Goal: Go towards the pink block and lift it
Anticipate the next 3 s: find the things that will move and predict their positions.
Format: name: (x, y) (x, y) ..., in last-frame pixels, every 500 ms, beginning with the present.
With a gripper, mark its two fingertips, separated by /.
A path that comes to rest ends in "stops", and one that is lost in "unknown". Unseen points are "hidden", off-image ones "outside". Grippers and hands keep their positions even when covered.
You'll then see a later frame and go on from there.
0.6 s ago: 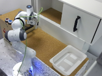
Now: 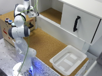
gripper: (30, 16)/(25, 17) (28, 15)/(23, 17) (27, 16)/(23, 18) (27, 16)/(22, 18) (26, 16)/(22, 17) (26, 16)/(22, 18) (25, 16)/(23, 16)

